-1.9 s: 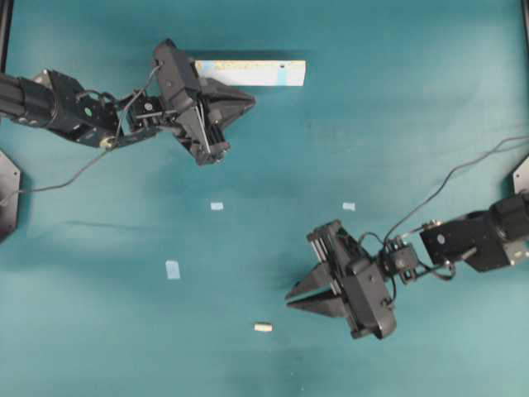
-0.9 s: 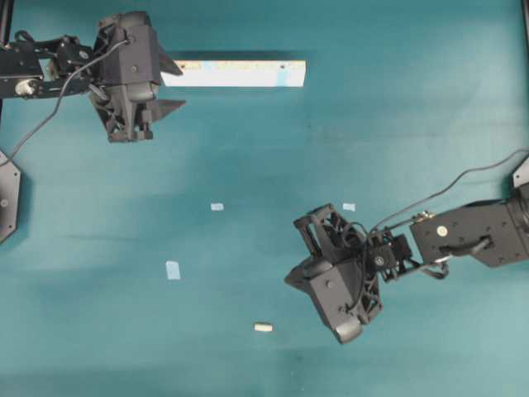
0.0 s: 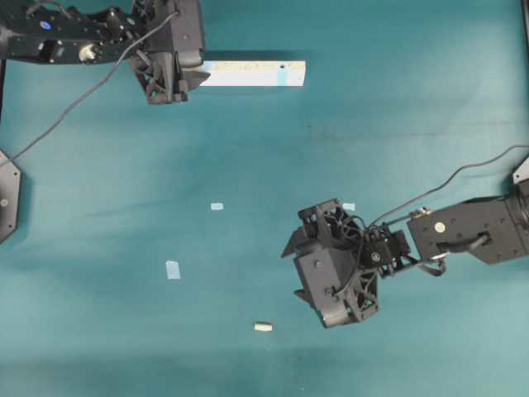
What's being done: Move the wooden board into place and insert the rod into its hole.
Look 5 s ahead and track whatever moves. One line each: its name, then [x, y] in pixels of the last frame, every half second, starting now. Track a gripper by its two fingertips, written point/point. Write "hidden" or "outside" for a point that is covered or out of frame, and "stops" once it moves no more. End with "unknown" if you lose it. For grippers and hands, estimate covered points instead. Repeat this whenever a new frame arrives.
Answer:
white wooden board: [234, 74] [234, 74] [234, 74] [238, 77] [259, 133] [272, 180] [271, 202] stops
robot's left gripper: [201, 28]/[207, 78] [200, 40]/[209, 87] [205, 60]/[210, 85] [206, 67]/[208, 81] [219, 101]/[220, 117] [240, 186]/[241, 202] [242, 195]/[243, 210] [243, 195]/[244, 210] [242, 196]/[242, 212] [251, 178]/[252, 223] [224, 176]/[224, 221]
robot's right gripper: [292, 304]/[278, 257] [292, 304]/[278, 257] [292, 304]/[279, 257] [292, 302]/[279, 255] [292, 302]/[279, 255] [292, 302]/[279, 255] [291, 302]/[279, 256] [292, 302]/[279, 256] [292, 302]/[279, 256] [285, 307]/[272, 260] [252, 330]/[254, 283]

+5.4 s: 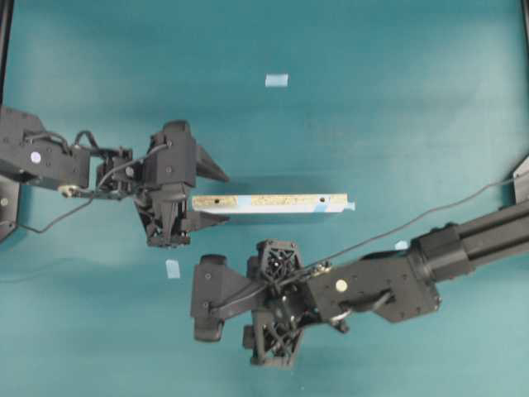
robot's left gripper: [223, 175]/[223, 221] [218, 173]/[219, 219] [215, 174]/[216, 219] [214, 174]/[215, 219] [212, 174]/[213, 219] [212, 174]/[213, 219] [212, 174]/[213, 219] [212, 174]/[213, 219] [211, 174]/[213, 219] [211, 171]/[213, 215] [227, 175]/[229, 218]
robot's right gripper: [234, 334]/[242, 287] [240, 343]/[247, 297] [242, 336]/[247, 303] [242, 339]/[247, 307] [242, 336]/[245, 313] [244, 331]/[245, 325] [232, 303]/[232, 296] [259, 241]/[260, 234] [297, 222]/[296, 215] [321, 196]/[320, 190] [321, 203]/[320, 197]

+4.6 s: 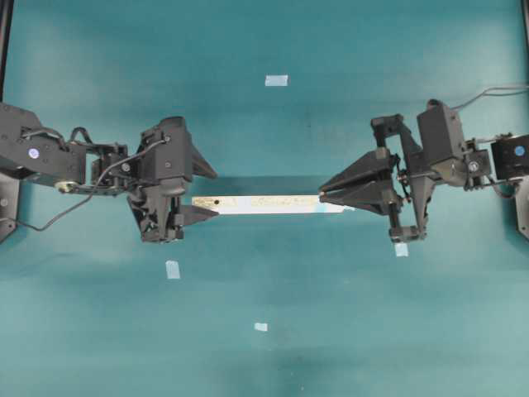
robot's left gripper: [211, 171]/[213, 215] [229, 176]/[232, 218] [231, 176]/[234, 219] [232, 194]/[233, 209] [232, 198]/[232, 213] stops
robot's right gripper: [326, 197]/[325, 190] [320, 203]/[318, 197] [318, 203]/[317, 198] [318, 197]/[318, 191] [318, 199]/[318, 193] [316, 197]/[315, 192] [317, 198]/[316, 193] [325, 201]/[325, 195] [332, 202]/[331, 197] [329, 206]/[328, 201] [329, 207]/[329, 201]

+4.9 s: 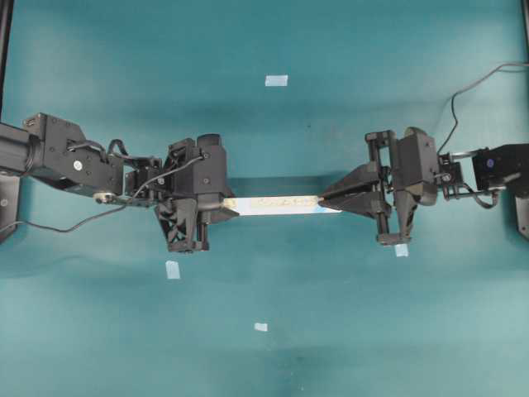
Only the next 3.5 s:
robot's left gripper: [231, 198]/[231, 213] [231, 198]/[231, 213] [230, 198]/[231, 213] [226, 187]/[228, 228] [215, 181]/[216, 226] [206, 179]/[206, 225] [196, 178]/[196, 224] [195, 178]/[195, 224]
robot's right gripper: [329, 207]/[329, 201] [329, 209]/[328, 202] [327, 217]/[325, 190] [333, 210]/[331, 182] [337, 210]/[335, 180] [370, 207]/[369, 176] [379, 207]/[378, 175] [379, 207]/[377, 175]

